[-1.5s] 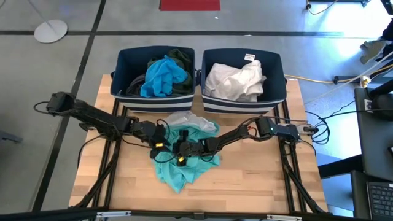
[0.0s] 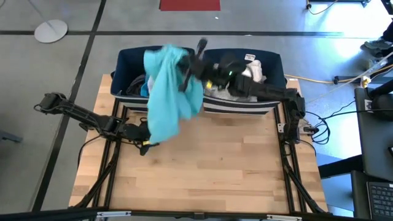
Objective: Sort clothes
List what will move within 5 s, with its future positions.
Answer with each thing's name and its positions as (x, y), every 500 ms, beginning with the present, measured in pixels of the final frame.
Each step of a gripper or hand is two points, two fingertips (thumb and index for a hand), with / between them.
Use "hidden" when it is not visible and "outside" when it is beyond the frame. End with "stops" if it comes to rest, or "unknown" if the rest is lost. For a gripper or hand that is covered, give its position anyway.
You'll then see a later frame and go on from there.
turquoise and grey garment: (172, 90) (176, 62) (176, 56) (173, 64) (169, 73) stops
human hand: outside (168, 213)/(171, 196) (170, 213)/(172, 198) (173, 214)/(174, 201) (176, 214)/(176, 204) (175, 214)/(175, 205) (187, 219)/(188, 212) (209, 219)/(214, 214) (184, 217)/(186, 208) outside outside
robot's left gripper: (159, 139)/(159, 144) (160, 137)/(161, 142) (160, 133)/(161, 138) (160, 131)/(162, 136) (160, 130)/(162, 135) (160, 130)/(162, 135) (160, 130)/(162, 135) (160, 130)/(162, 135) (160, 130)/(162, 135) (160, 130)/(161, 135) (163, 130)/(164, 135)
robot's right gripper: (167, 56)/(167, 55) (186, 7)/(187, 7) (166, 28)/(166, 27) (170, 67)/(170, 67) (164, 81)/(164, 81) (162, 77)/(164, 72) (167, 61)/(171, 51) (196, 66)/(200, 57) (171, 79)/(173, 70) (173, 71)/(175, 61) (198, 99)/(199, 88)

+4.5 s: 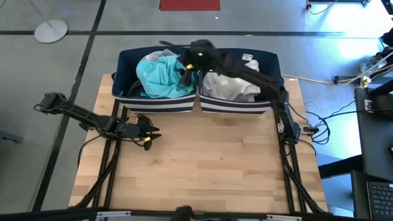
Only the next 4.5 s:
robot's left gripper: (160, 130)/(161, 135) (163, 130)/(164, 135) (161, 132)/(161, 136) (161, 133)/(161, 135) (160, 133)/(160, 133) (156, 129)/(156, 129) (154, 125)/(154, 125) stops
robot's right gripper: (173, 71)/(175, 61) (198, 99)/(199, 88) (219, 132)/(220, 121) (236, 134)/(236, 128) (243, 129)/(243, 129) (247, 128)/(247, 127) stops

